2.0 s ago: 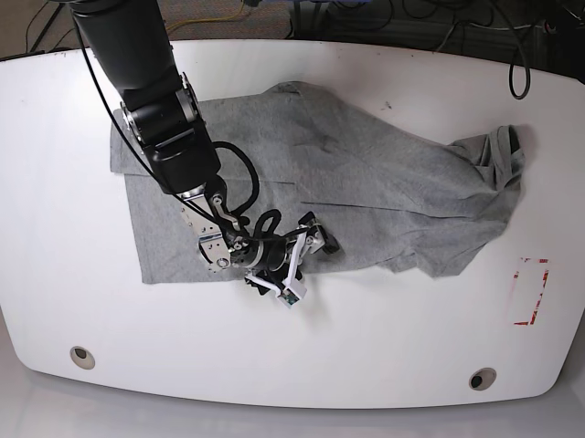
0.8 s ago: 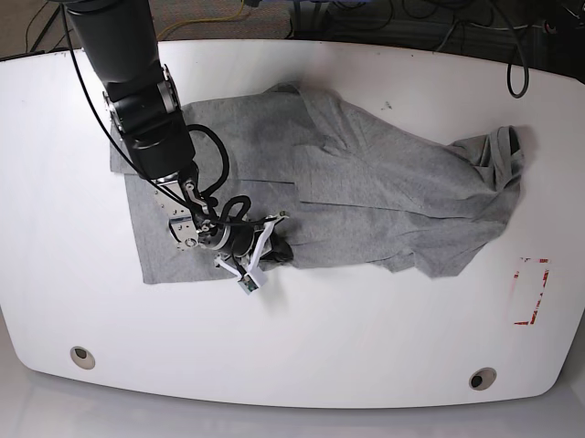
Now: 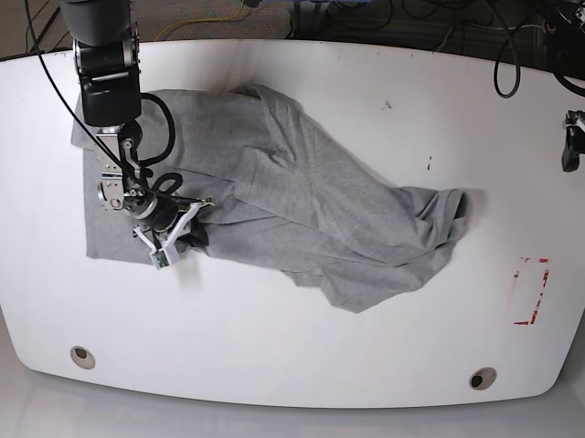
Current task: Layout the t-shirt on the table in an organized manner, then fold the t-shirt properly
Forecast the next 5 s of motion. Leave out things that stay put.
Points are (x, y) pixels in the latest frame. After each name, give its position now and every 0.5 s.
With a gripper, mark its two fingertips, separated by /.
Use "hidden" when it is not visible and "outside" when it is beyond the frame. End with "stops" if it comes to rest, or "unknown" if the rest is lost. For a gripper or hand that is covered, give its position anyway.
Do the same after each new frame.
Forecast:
grey t-shirt: (263, 195) (232, 194) (230, 193) (230, 193) (230, 192) (230, 192) (230, 192) (230, 191) (229, 190) (213, 183) (197, 175)
robot's left gripper: outside/(563, 176) (521, 198)/(487, 183) (391, 202)/(361, 176) (357, 192)/(326, 173) (341, 185)/(310, 171) (325, 193)/(300, 184) (316, 188)/(303, 184) (321, 185)/(318, 184) (337, 188)/(334, 187) (378, 213)/(374, 212) (378, 217)/(375, 216)
robot's right gripper: (199, 244)/(199, 244) (169, 222)/(169, 222) (174, 225)/(173, 225) (192, 225)/(160, 237) (200, 224)/(163, 240) (224, 256)/(187, 269) (252, 260)/(219, 273) (281, 248)/(253, 261) (258, 250)/(256, 251) (212, 238)/(210, 238) (200, 198)/(198, 199)

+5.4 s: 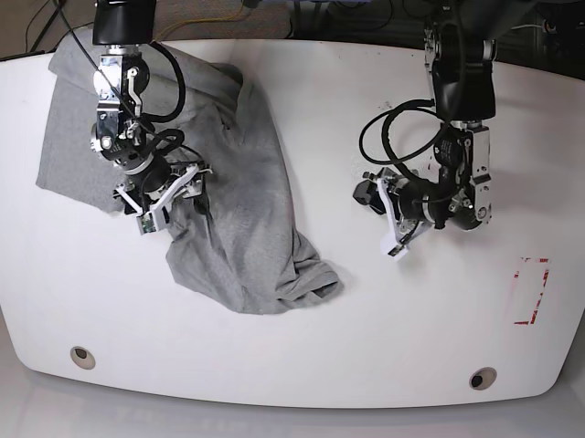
grey t-shirt: (185, 170) (185, 170) (185, 170) (185, 170) (185, 170) (185, 170) (183, 169) (177, 166) (176, 162) (211, 166) (271, 160)
robot's left gripper: (369, 210)/(356, 202) (329, 194)/(311, 179) (278, 174)/(263, 159) (250, 167)/(235, 151) (249, 161)/(231, 149) (276, 179)/(255, 169) (264, 169)/(242, 162) (238, 162)/(217, 154) (239, 151)/(236, 149) (294, 173)/(292, 172) (363, 192)/(361, 189)
robot's right gripper: (207, 217)/(171, 224) (211, 228)/(167, 239) (210, 228)/(167, 238) (209, 224)/(168, 234) (209, 224)/(168, 235) (210, 224)/(169, 235) (210, 225)/(169, 235) (211, 227)/(169, 237) (207, 242)/(166, 250) (206, 245)/(165, 254) (209, 252)/(169, 259)

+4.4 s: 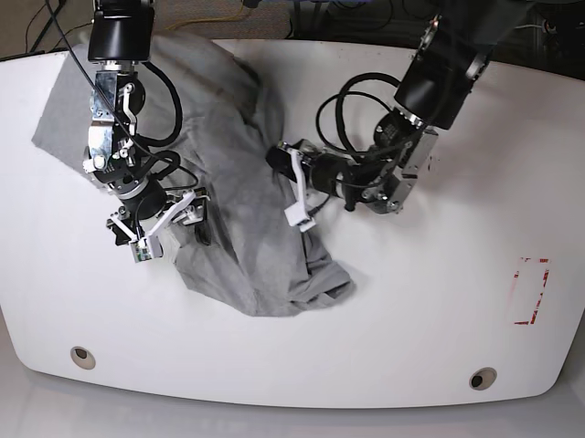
grey t-shirt: (198, 168) (261, 159) (308, 163) (319, 164) (320, 164) (320, 164) (310, 165) (269, 168) (236, 167) (221, 167) (220, 167)
robot's left gripper: (282, 167)/(279, 165) (349, 188)/(347, 186) (377, 202)/(375, 198) (375, 217)/(373, 214) (400, 252)/(390, 231) (419, 250)/(405, 227) (419, 214)/(404, 192) (393, 179)/(379, 158) (358, 145)/(346, 124) (323, 129)/(309, 109) (298, 128)/(284, 111)
robot's right gripper: (205, 247)/(164, 255) (206, 250)/(166, 258) (221, 273)/(183, 275) (241, 297)/(207, 296) (263, 283)/(230, 282) (293, 274)/(262, 276) (257, 282)/(255, 283) (182, 295)/(181, 295) (153, 303)/(151, 303) (155, 302)/(153, 302) (160, 302)/(158, 302)

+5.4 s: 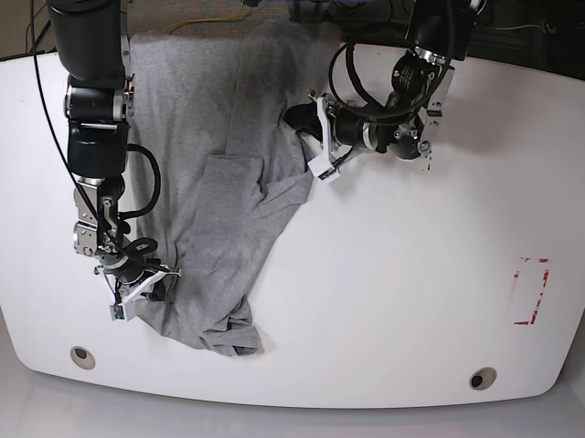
grey t-shirt: (219, 167) (255, 168) (291, 169) (316, 167) (321, 161) (323, 160) (327, 160) (330, 160) (333, 160) (336, 159) (338, 158)
robot's left gripper: (294, 127)/(293, 127) (332, 161)/(331, 161) (417, 210)/(416, 209) (442, 239)/(441, 238) (459, 241)/(459, 240) (470, 251)/(459, 233) (480, 278)/(462, 255) (483, 297)/(462, 273) (508, 247)/(485, 224) (541, 190)/(516, 173) (573, 149)/(547, 141)
robot's right gripper: (161, 302)/(159, 302) (155, 302)/(154, 302) (141, 281)/(140, 281) (152, 236)/(150, 236) (137, 205)/(135, 205) (147, 206)/(115, 205) (150, 254)/(105, 254) (171, 287)/(134, 285) (188, 276)/(152, 276) (200, 277)/(167, 277) (192, 274)/(189, 274)

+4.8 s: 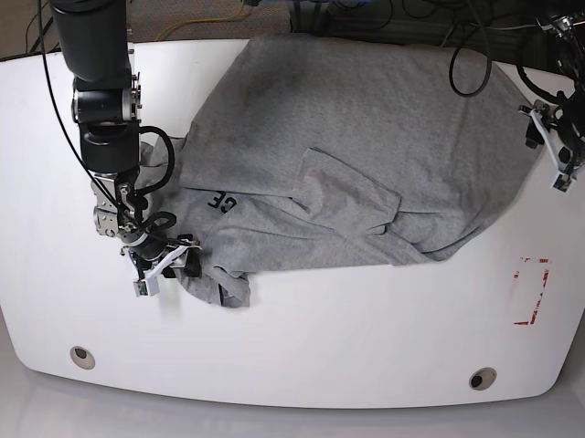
grey t-shirt: (338, 158) (338, 158) (338, 158) (337, 158) (336, 158) (336, 158) (352, 240) (368, 323) (362, 363) (341, 374) (332, 377)
robot's left gripper: (560, 161)/(534, 149) (573, 117)/(550, 116) (561, 114)/(540, 116) (538, 137)/(516, 138) (521, 141)/(518, 141) (519, 149)/(517, 149) (539, 216)/(537, 216) (570, 355)/(568, 355) outside outside outside
robot's right gripper: (197, 276)/(181, 276) (191, 274)/(190, 274) (191, 273)/(190, 273) (192, 273)/(190, 273) (192, 273)/(190, 273) (192, 273)/(191, 273) (174, 304)/(172, 304) (130, 392)/(128, 393) outside outside (36, 423)/(34, 423)

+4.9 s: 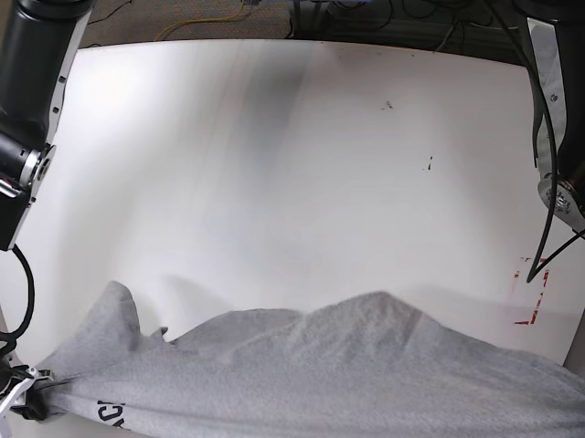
grey t-shirt: (324, 383) (339, 366) (319, 373) (315, 414) (304, 397) (299, 331) (297, 256) (301, 226) (308, 207) (311, 199) (311, 199)
robot's left gripper: outside outside outside outside outside (544, 373)/(543, 373) (545, 274)/(543, 273) (555, 205)/(554, 204) (554, 163)/(553, 163) (549, 150)/(548, 150) (550, 144)/(548, 144)
robot's right gripper: (36, 420)/(34, 420) (41, 414)/(40, 414) outside outside outside (64, 326)/(63, 326) (87, 236)/(85, 237) (98, 189)/(96, 190) (122, 161)/(102, 164) (123, 150)/(87, 156) (121, 160)/(83, 166)

